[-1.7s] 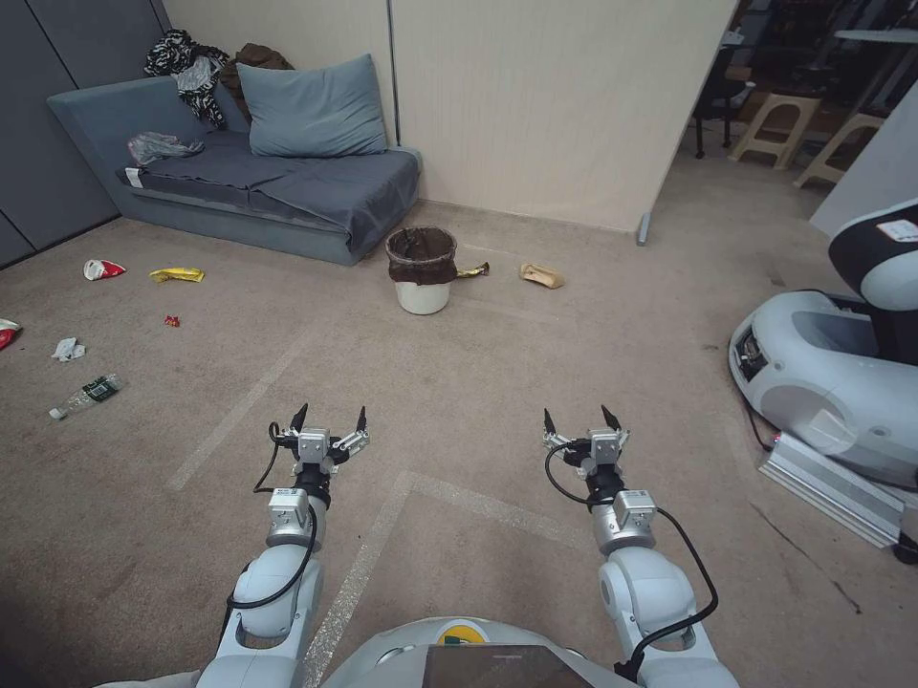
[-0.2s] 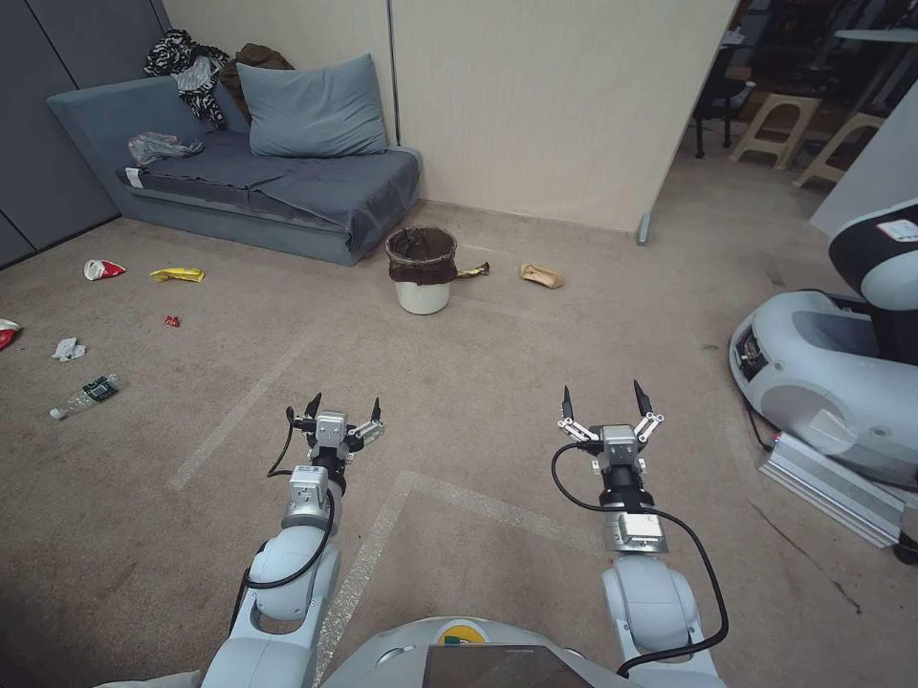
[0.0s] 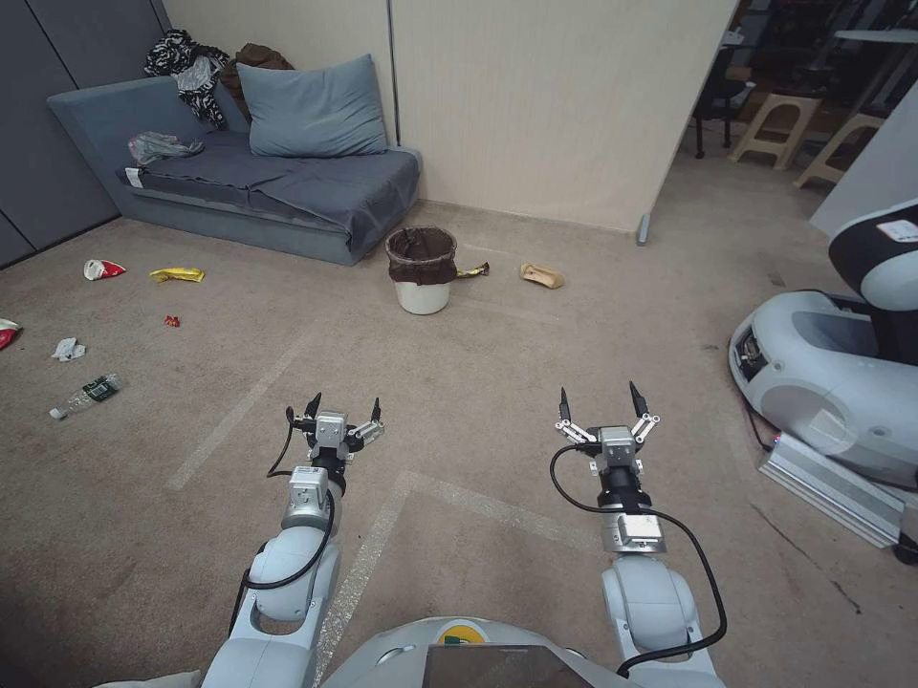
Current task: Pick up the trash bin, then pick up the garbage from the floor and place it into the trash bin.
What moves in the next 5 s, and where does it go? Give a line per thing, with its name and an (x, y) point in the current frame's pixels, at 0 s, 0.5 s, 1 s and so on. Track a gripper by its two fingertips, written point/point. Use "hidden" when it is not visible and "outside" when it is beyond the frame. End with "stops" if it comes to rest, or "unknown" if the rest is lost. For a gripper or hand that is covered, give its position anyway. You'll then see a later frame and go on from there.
white trash bin with brown liner: (422, 269) (420, 284) (418, 299) (416, 320) (413, 347) (409, 384) (406, 426) (405, 442) (405, 453) stops
brown paper bag: (541, 275) (545, 288) (549, 301) (556, 320) (565, 344) (576, 375) (590, 410) (595, 422) (597, 431) stops
yellow and brown snack wrapper: (472, 271) (473, 284) (473, 297) (475, 315) (478, 337) (481, 368) (484, 401) (486, 413) (487, 421) stops
robot's left gripper: (325, 393)/(381, 397) (326, 392)/(382, 396) (326, 392)/(382, 397) (327, 393)/(383, 397) (327, 393)/(383, 398) (328, 394)/(384, 399) (327, 393)/(383, 398) (327, 393)/(383, 398) (303, 427)/(360, 421) (315, 448)/(368, 440) (325, 456)/(376, 448)

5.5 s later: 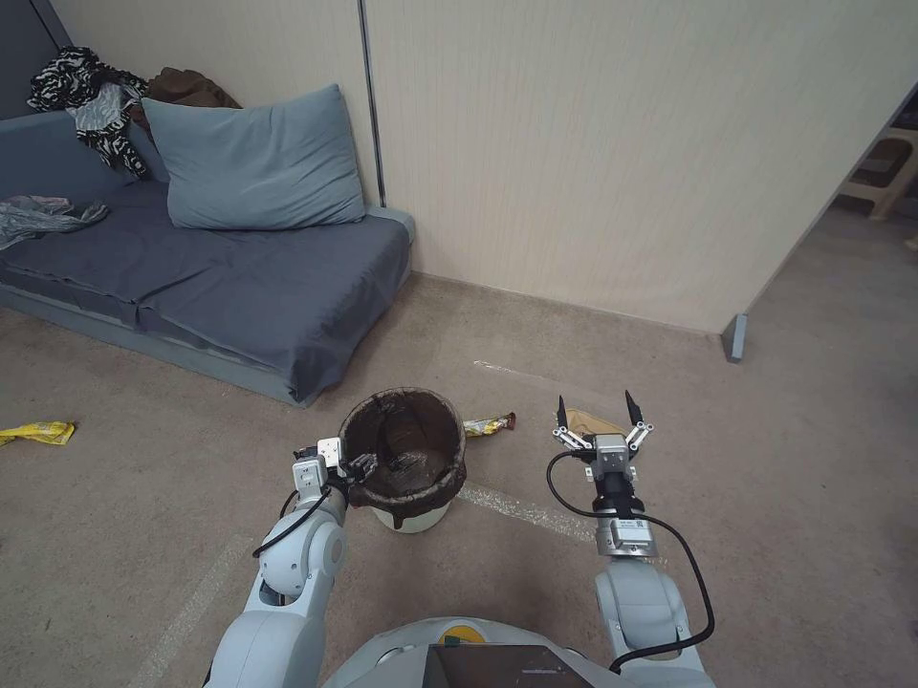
white trash bin with brown liner: (404, 457) (406, 459) (407, 460) (413, 454) (421, 443) (423, 429) stops
brown paper bag: (598, 434) (598, 434) (598, 434) (598, 434) (598, 434) (598, 434) (599, 436) (605, 452) (608, 462) stops
yellow and brown snack wrapper: (488, 424) (488, 424) (488, 424) (488, 424) (488, 424) (488, 424) (489, 427) (490, 443) (491, 453) stops
robot's left gripper: (339, 462)/(378, 455) (355, 465)/(367, 463) (359, 465)/(363, 464) (358, 451)/(361, 450) (367, 420)/(371, 420) (364, 409)/(367, 409) (359, 398)/(363, 398) stops

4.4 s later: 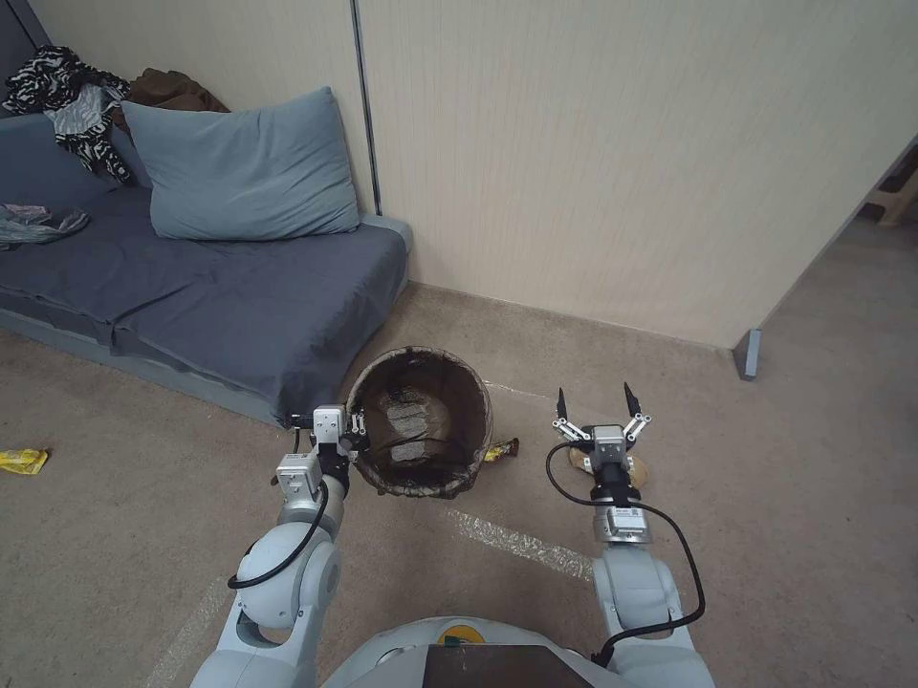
robot's right gripper: (624, 384)/(562, 388) (621, 385)/(563, 391) (622, 385)/(566, 393) (640, 419)/(592, 431) (642, 436)/(597, 450) (644, 454)/(602, 472) (623, 466)/(586, 489) (621, 466)/(585, 488) (625, 459)/(588, 479) (627, 457)/(595, 473) (613, 460)/(601, 466)

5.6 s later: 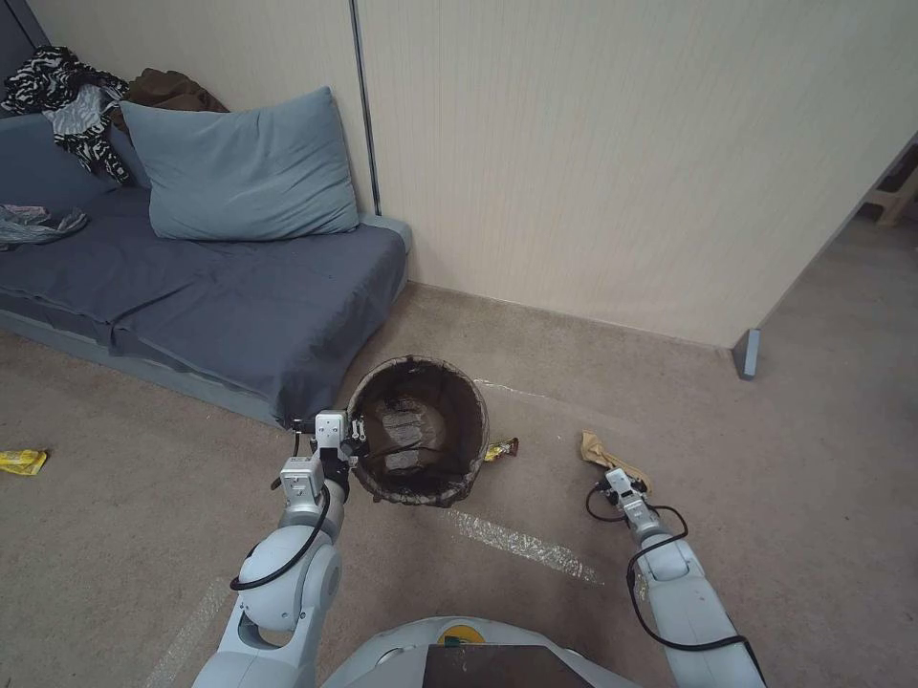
white trash bin with brown liner: (417, 431) (421, 434) (424, 437) (427, 440) (429, 441) (431, 442) (434, 444) (437, 444) (437, 445) (428, 442) (416, 437)
brown paper bag: (611, 460) (607, 440) (570, 406) (522, 368) (450, 416) (434, 426) (431, 431) (429, 444) (419, 456) (411, 455) (400, 451)
robot's left gripper: (360, 400)/(363, 400) (363, 404)/(367, 404) (365, 406)/(369, 406) (369, 409)/(373, 409) (372, 410)/(375, 410) (375, 410)/(379, 410) (380, 412)/(383, 412) (381, 412)/(384, 412) (380, 412)/(384, 412) (373, 413)/(377, 413) (364, 410)/(368, 410)
robot's right gripper: (609, 465)/(609, 465) (615, 448)/(615, 448) (593, 382)/(593, 382) (534, 374)/(534, 374) (460, 427)/(459, 427) (438, 441)/(438, 441) (443, 429)/(434, 441) (458, 419)/(426, 456) (468, 413)/(427, 462) (539, 364)/(480, 396) (588, 375)/(523, 391)

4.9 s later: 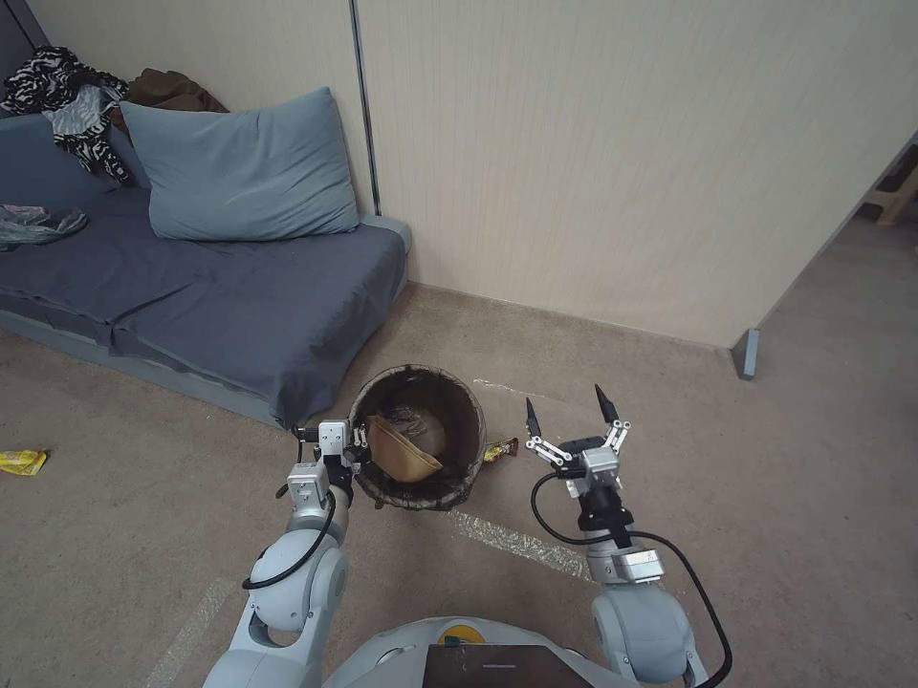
robot's right gripper: (578, 370)/(514, 389) (594, 409)/(532, 419) (583, 397)/(527, 413) (532, 415)/(501, 450) (504, 416)/(487, 456) (489, 427)/(477, 469) (497, 420)/(485, 459) (498, 413)/(484, 449) (485, 422)/(472, 461) (485, 429)/(472, 467) (492, 424)/(477, 461)

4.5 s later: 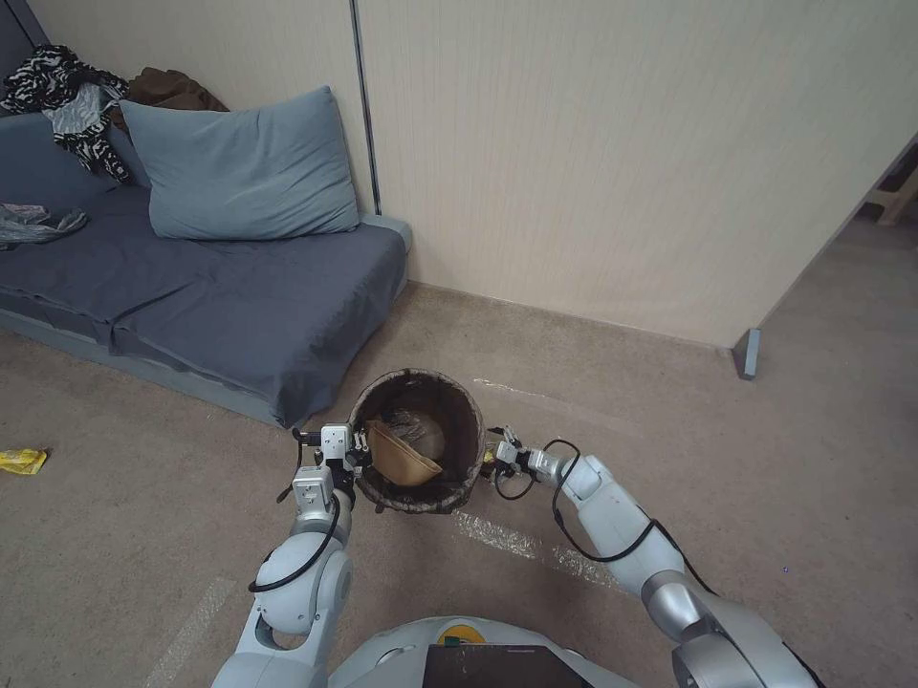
yellow and brown snack wrapper: (491, 456) (491, 456) (491, 456) (489, 456) (488, 456) (491, 455) (498, 422) (496, 371) (448, 357) (401, 421) (393, 435)
robot's right gripper: (485, 429)/(472, 467) (492, 424)/(477, 461) (485, 423)/(470, 460) (480, 434)/(467, 464) (477, 446)/(473, 455) (479, 450)/(479, 450) (481, 441)/(481, 441) (492, 394)/(492, 394) (456, 356)/(455, 357) (393, 434)/(392, 434) (393, 442)/(389, 448)

